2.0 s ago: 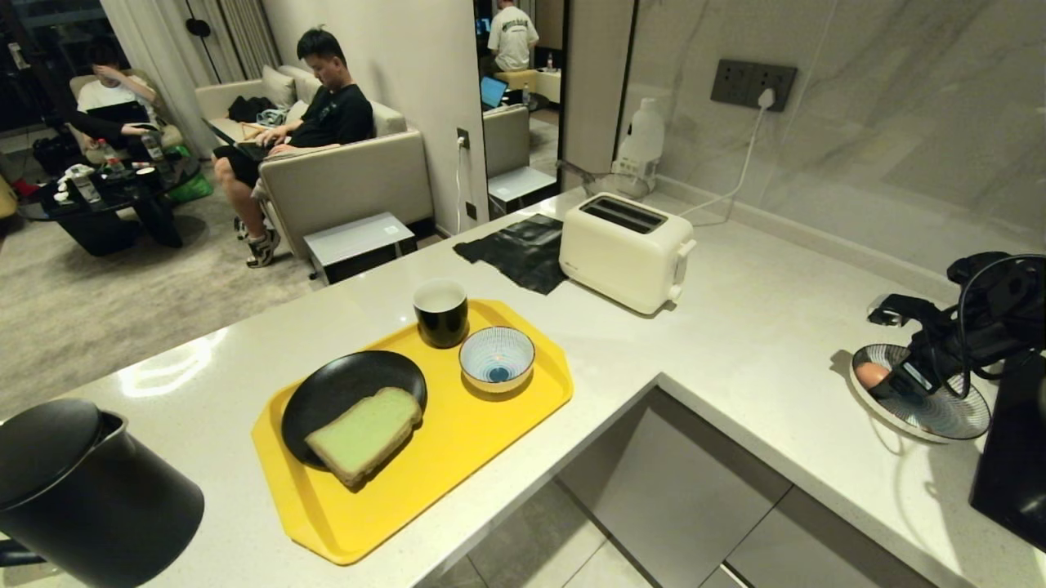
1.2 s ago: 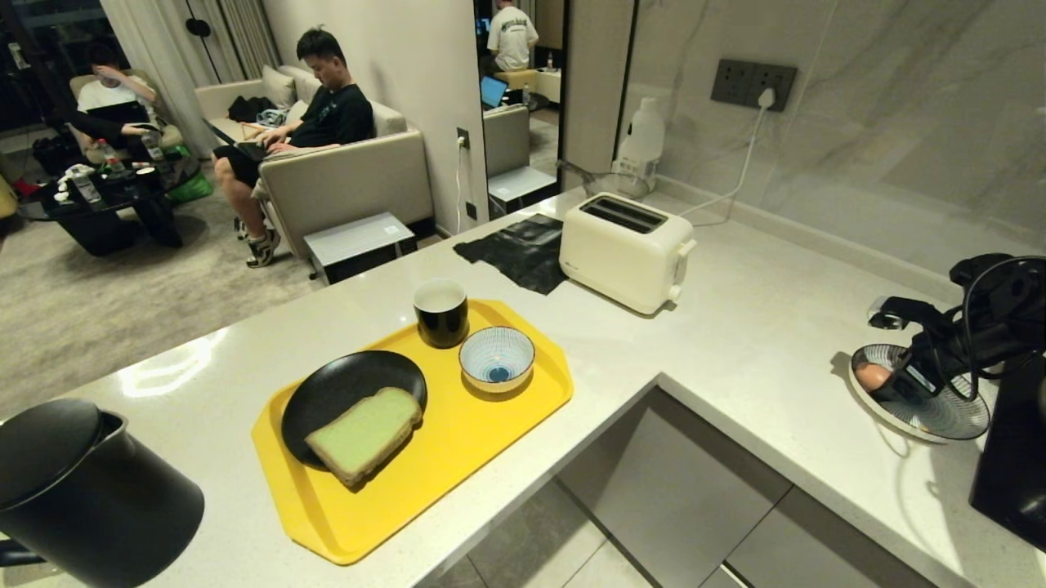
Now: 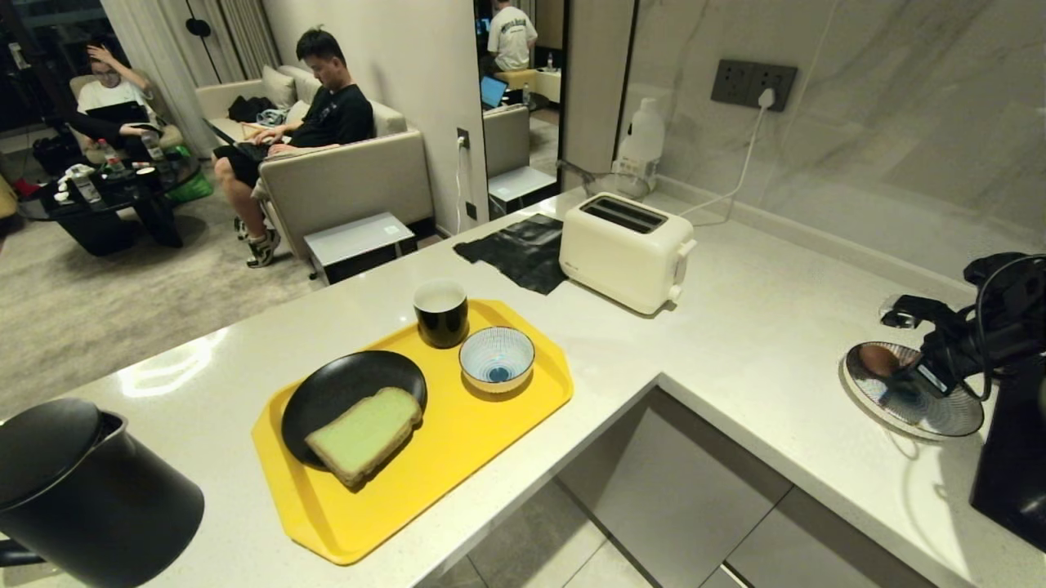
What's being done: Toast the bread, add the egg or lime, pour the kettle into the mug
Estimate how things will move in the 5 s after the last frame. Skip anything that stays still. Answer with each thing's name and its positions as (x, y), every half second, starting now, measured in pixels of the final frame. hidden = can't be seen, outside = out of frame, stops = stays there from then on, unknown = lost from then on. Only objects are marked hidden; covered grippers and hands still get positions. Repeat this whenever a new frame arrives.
robot's right gripper: (910, 374) (934, 364) (945, 325) (968, 351) (950, 357) (913, 346) (913, 351) (912, 354) (912, 363) stops

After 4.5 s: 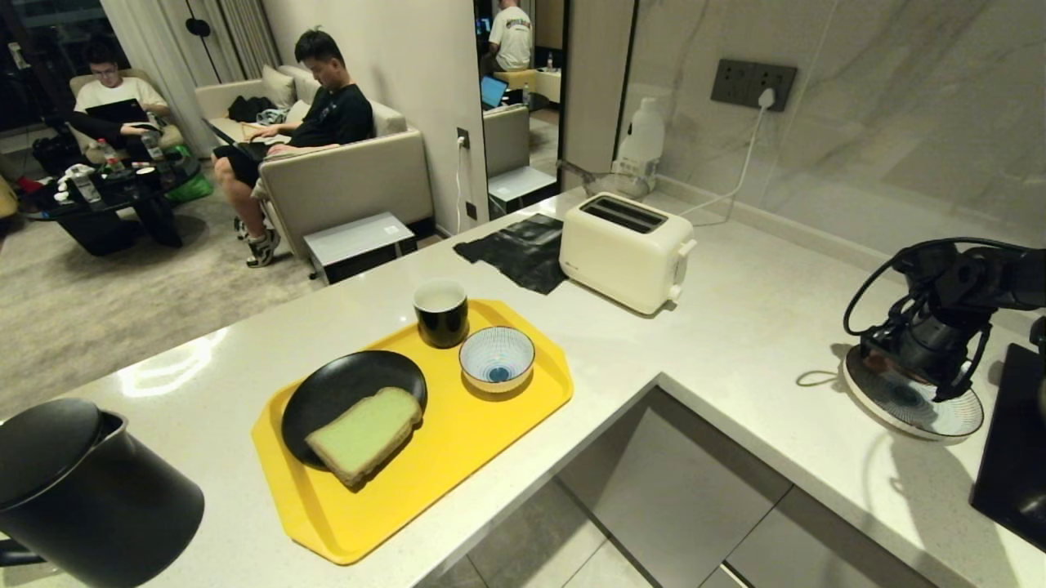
robot's right gripper: (907, 370) (914, 369) (927, 369) (923, 360) (907, 360) (902, 357) (900, 358) (893, 360) (892, 359) (888, 358) (897, 354)

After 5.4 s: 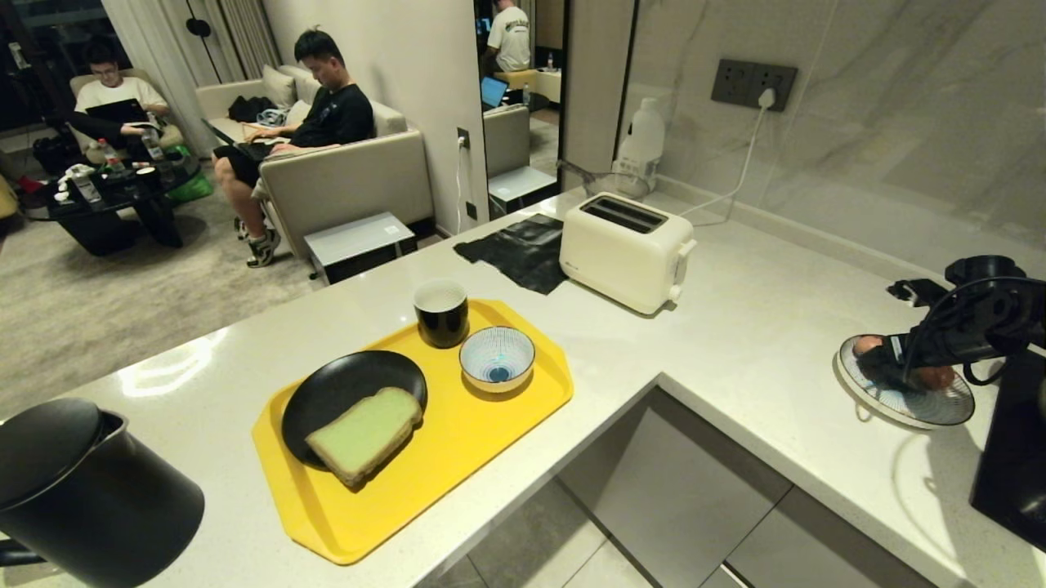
robot's right gripper: (899, 357) (895, 357) (921, 357) (1007, 318) outside outside outside (974, 280) (886, 304) (871, 327) (850, 334)

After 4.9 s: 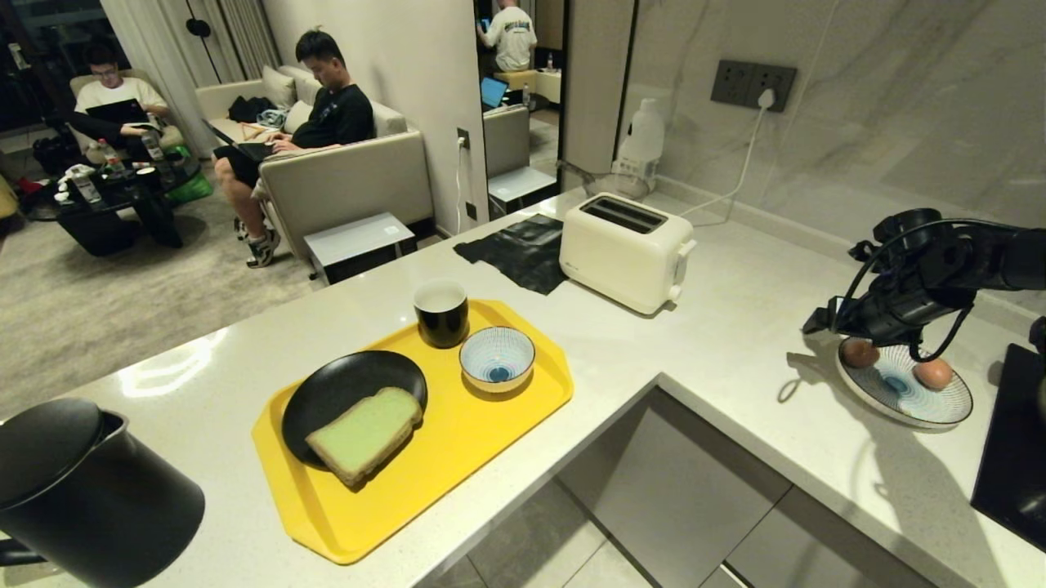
robot's right gripper: (852, 334) (839, 327) (841, 333) (870, 355) (897, 346) (911, 350) (900, 347) (892, 348) stops

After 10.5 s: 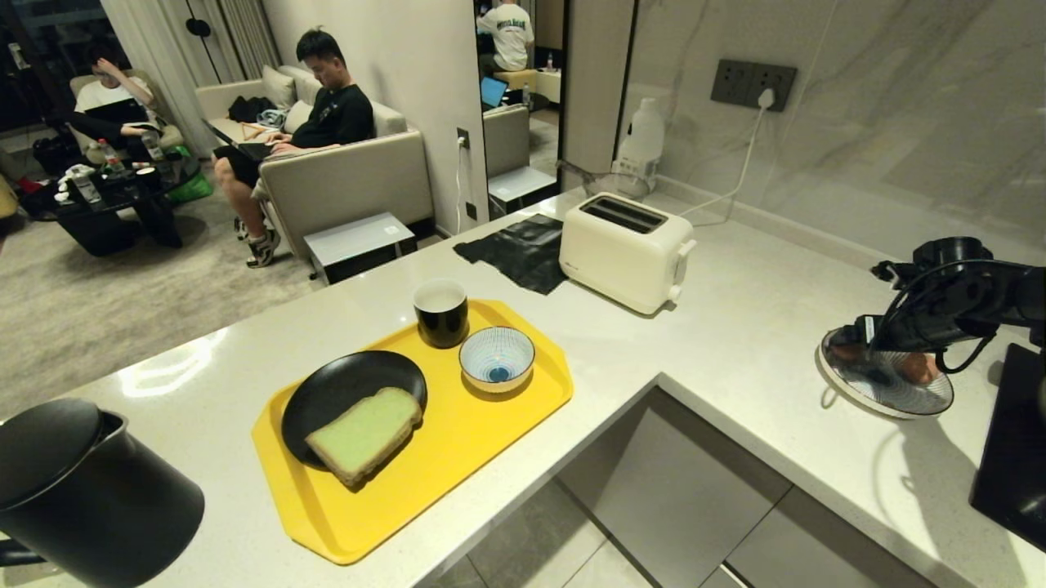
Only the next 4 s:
brown egg: (845, 346) (845, 346) (845, 346) (855, 345) hidden hidden (874, 341) stops
robot's right gripper: (876, 342) (872, 344) (870, 345) (864, 348) (864, 352) (877, 342) (900, 324) (906, 327) (894, 330)

